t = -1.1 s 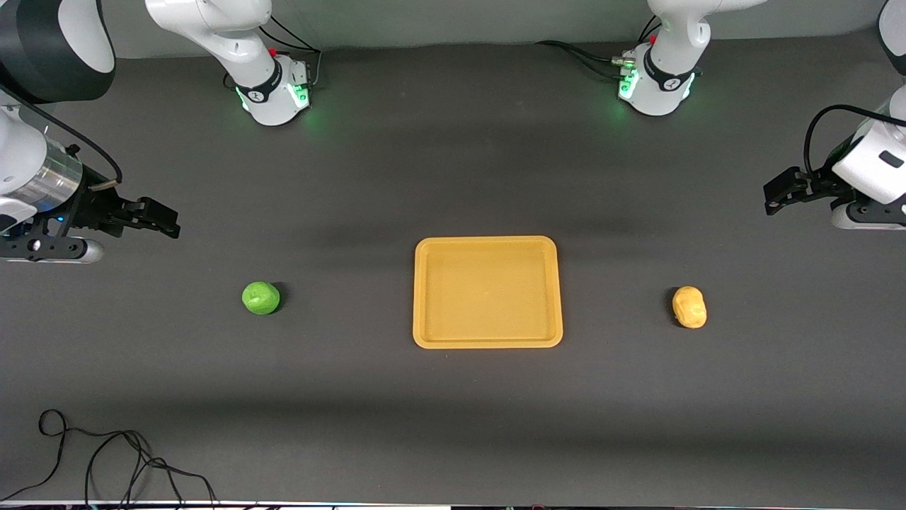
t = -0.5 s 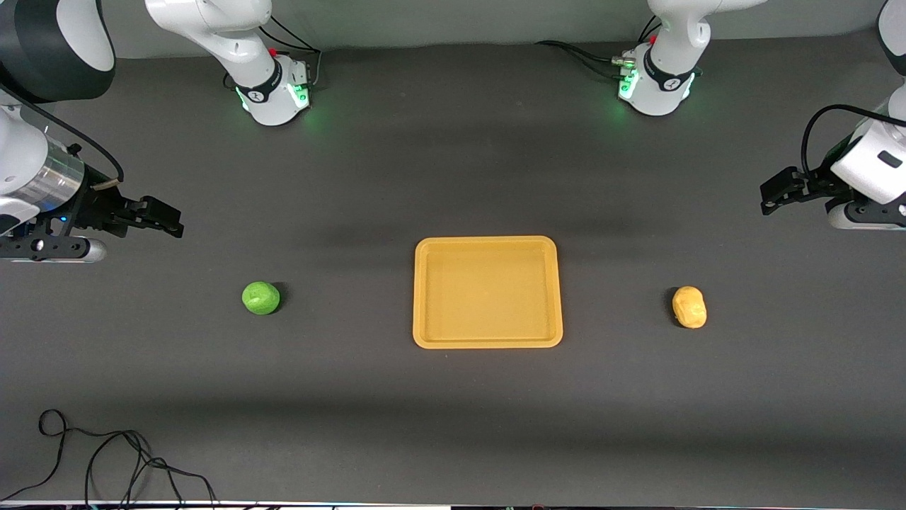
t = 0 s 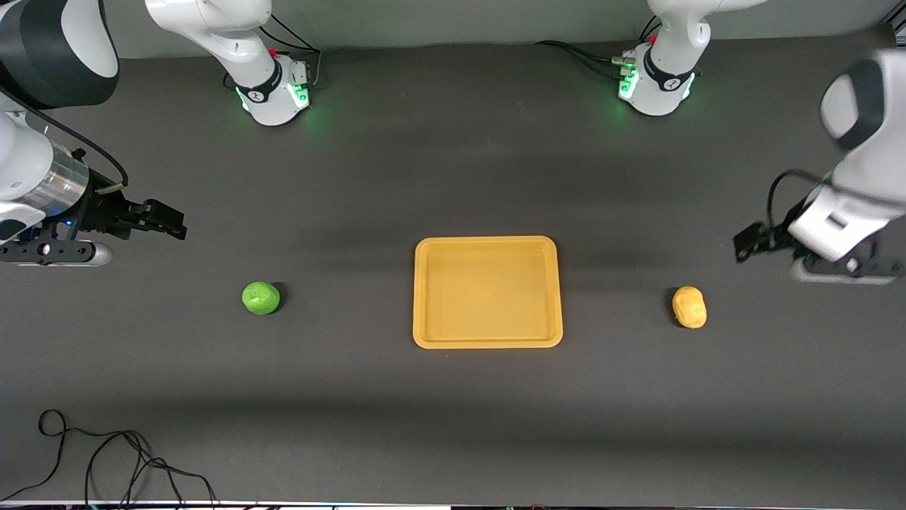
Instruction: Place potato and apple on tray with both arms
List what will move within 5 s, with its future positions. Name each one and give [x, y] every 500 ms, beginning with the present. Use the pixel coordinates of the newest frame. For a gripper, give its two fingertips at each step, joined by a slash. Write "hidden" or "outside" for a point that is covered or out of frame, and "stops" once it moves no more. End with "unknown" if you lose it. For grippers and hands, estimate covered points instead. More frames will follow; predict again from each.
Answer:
green apple: [260, 297] [260, 297] [260, 297] [260, 297] [260, 297] [260, 297] [260, 298] [257, 301] [291, 296] [369, 293] [433, 298]
robot's left gripper: [741, 258]/[794, 259] [701, 302]/[746, 304] [680, 309]/[719, 311] [675, 307]/[712, 309] [677, 311]/[703, 311] [623, 295]/[651, 292] [545, 272]/[572, 267] [531, 291]/[556, 285] [526, 292]/[555, 286] [522, 291]/[557, 284] [562, 302]/[603, 295]
robot's right gripper: [132, 234]/[183, 235] [133, 239]/[184, 239] [122, 237]/[174, 238] [128, 234]/[179, 234] [182, 267]/[229, 265] [220, 283]/[259, 284] [242, 289]/[274, 292] [242, 297]/[268, 299] [262, 288]/[291, 293] [360, 279]/[386, 291] [421, 288]/[444, 302]

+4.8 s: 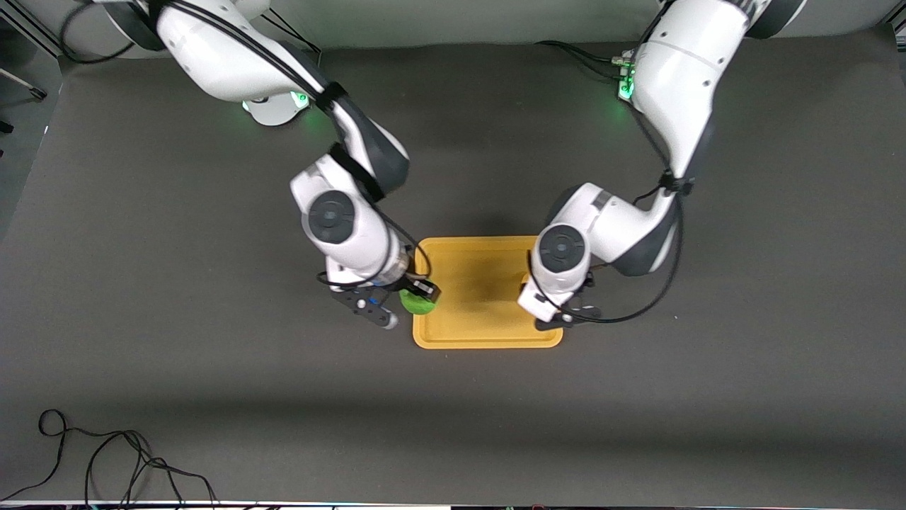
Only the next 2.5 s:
green apple: [418, 297] [457, 299] [463, 300] stops
robot's left gripper: [535, 296]/[574, 288] [625, 305]/[671, 299] [722, 275]/[776, 274] [751, 247]/[809, 244] [764, 244]/[822, 243] [764, 244]/[822, 242]
robot's right gripper: [404, 283]/[428, 296] [447, 285]/[469, 299] [453, 283]/[476, 298] [427, 289]/[459, 310] [309, 284]/[350, 301] [173, 258]/[219, 272]

